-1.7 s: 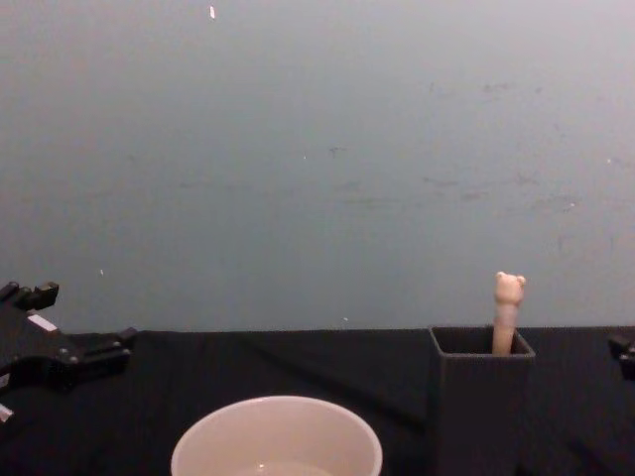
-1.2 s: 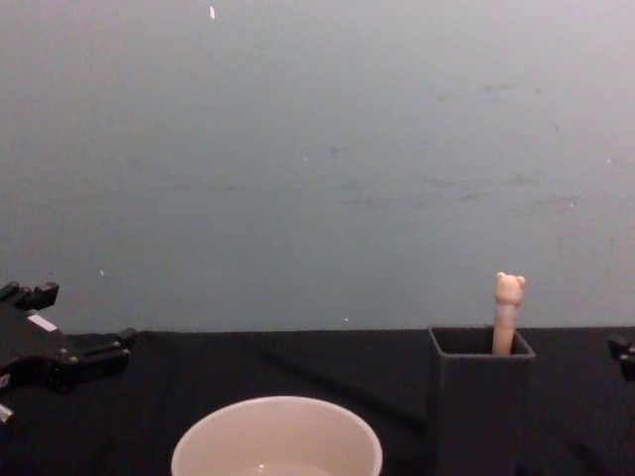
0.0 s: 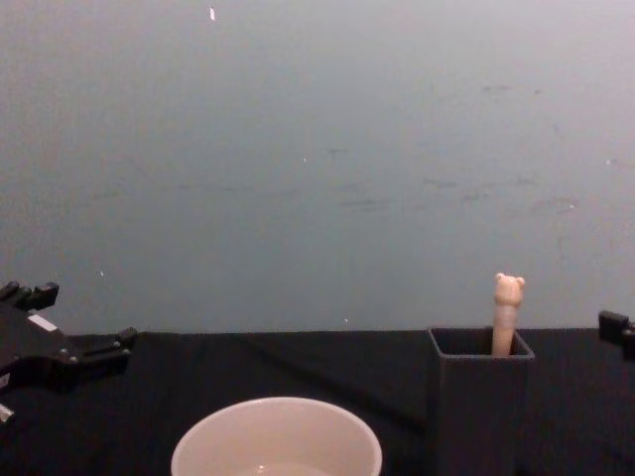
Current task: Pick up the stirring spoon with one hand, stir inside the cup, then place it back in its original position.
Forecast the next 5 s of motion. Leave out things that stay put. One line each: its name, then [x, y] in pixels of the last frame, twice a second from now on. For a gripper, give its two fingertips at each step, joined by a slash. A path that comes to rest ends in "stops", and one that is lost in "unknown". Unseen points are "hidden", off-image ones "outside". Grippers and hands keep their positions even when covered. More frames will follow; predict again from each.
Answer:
spoon with bear-shaped handle: [497, 379] [497, 379] [497, 379] [497, 379] [497, 379] [497, 379] [499, 378] [502, 377] [506, 377] [509, 373] [508, 347]
black rectangular utensil holder: [478, 412] [478, 412] [478, 412] [478, 412] [478, 412] [478, 412] [480, 411] [482, 409] [486, 408] [492, 406] [491, 406]
robot's right gripper: [609, 324]/outside [565, 332]/[624, 292] [512, 326]/[569, 289] [480, 308]/[539, 279] [469, 309]/[527, 286] [470, 310]/[528, 287] [472, 309]/[525, 288] [485, 303]/[513, 292] [495, 300]/[508, 295] [495, 299]/[508, 294] [503, 272]/[515, 268]

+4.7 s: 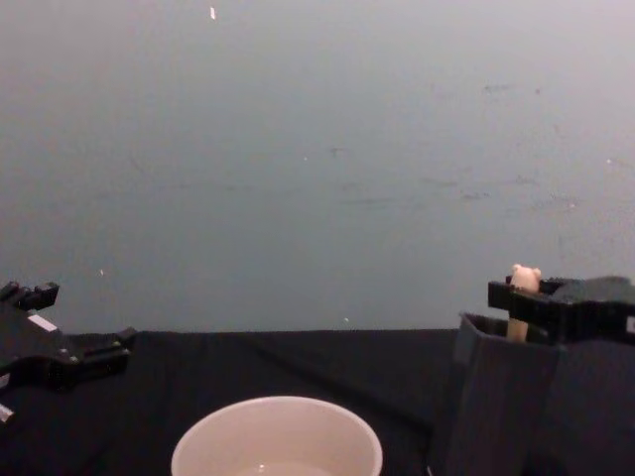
spoon with bear-shaped handle: [510, 370] [507, 332] [505, 295] [498, 259] [484, 222] [440, 228] [396, 266] [369, 297] [356, 315] [344, 318] [332, 321]
black rectangular utensil holder: [495, 405] [487, 408] [480, 411] stops
robot's right gripper: [499, 293]/[511, 288] [503, 253]/[516, 251] [503, 210]/[515, 209] [499, 170]/[511, 169] [493, 127]/[505, 127] [440, 136]/[452, 135] [392, 168]/[404, 166] [352, 210]/[365, 206] [349, 217]/[362, 213] [350, 216]/[362, 212] [338, 213]/[351, 209]

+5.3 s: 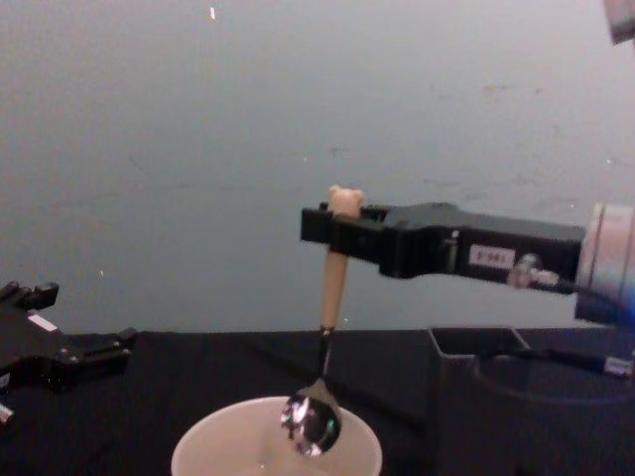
spoon with bear-shaped handle: [325, 323] [279, 359] [273, 374] [294, 373] [315, 373] [313, 371] [296, 367] [279, 363] [308, 359] [324, 371] [270, 380]
robot's right gripper: [310, 224]/[323, 219] [258, 272]/[272, 265] [214, 297]/[229, 288] [230, 286]/[244, 278] [281, 291]/[294, 282] [296, 293]/[309, 285] [217, 308]/[233, 299] [229, 286]/[244, 280] [292, 271]/[306, 265] [316, 277]/[329, 271] [244, 294]/[259, 288]

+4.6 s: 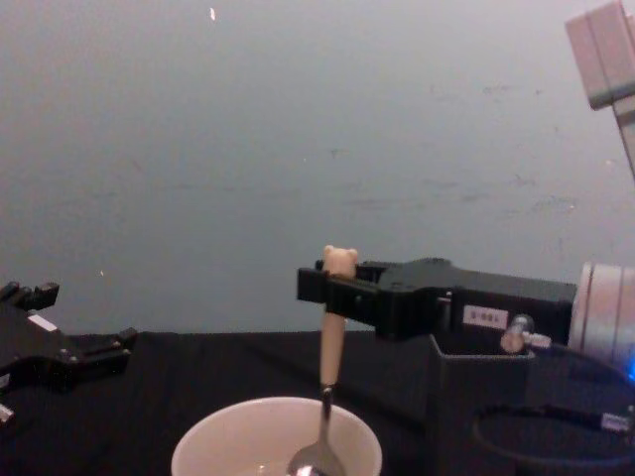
spoon with bear-shaped handle: [325, 375] [256, 382] [284, 348] [328, 360] [298, 389] [263, 375] [290, 374] [309, 388] [275, 385] [284, 371] [293, 350]
robot's right gripper: [307, 282]/[320, 275] [235, 291]/[250, 284] [267, 261]/[282, 256] [317, 265]/[330, 259] [268, 297]/[282, 289] [233, 288]/[248, 281] [272, 290]/[286, 283] [284, 304]/[298, 296] [246, 292]/[262, 285] [261, 287]/[276, 280] [267, 271]/[282, 265]

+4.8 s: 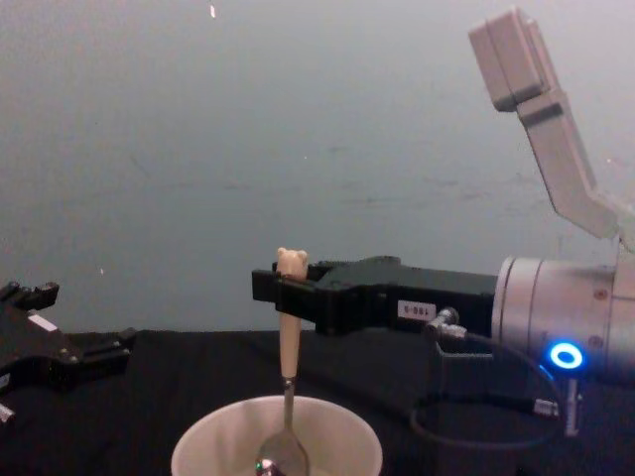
spoon with bear-shaped handle: [287, 369] [303, 322] [348, 256] [407, 215] [467, 209] [494, 227] [493, 274] [480, 330] [480, 349] [479, 364] [480, 367]
robot's right gripper: [263, 283]/[278, 277] [284, 232]/[299, 228] [341, 148]/[356, 148] [407, 117]/[422, 117] [470, 109]/[484, 110] [496, 133]/[510, 134] [491, 183]/[505, 184] [475, 244]/[488, 243] [471, 276]/[485, 275] [472, 287]/[486, 286] [472, 286]/[486, 285]

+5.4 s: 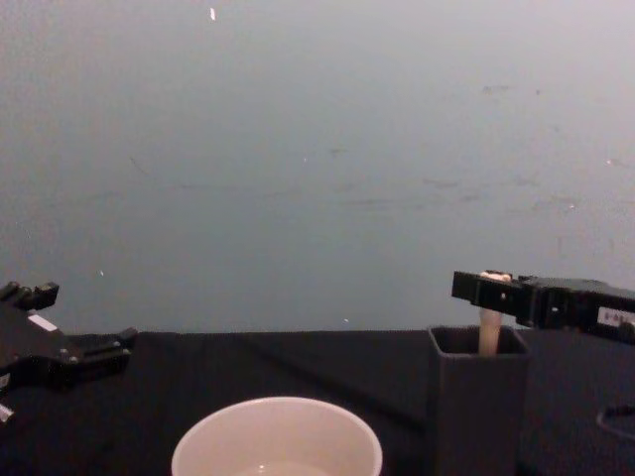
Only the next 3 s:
robot's right gripper: [464, 285]/[490, 283] [449, 286]/[503, 281] [457, 237]/[522, 235] [548, 196]/[630, 194] [553, 336]/[633, 329] [554, 345]/[633, 338] [554, 344]/[633, 337]

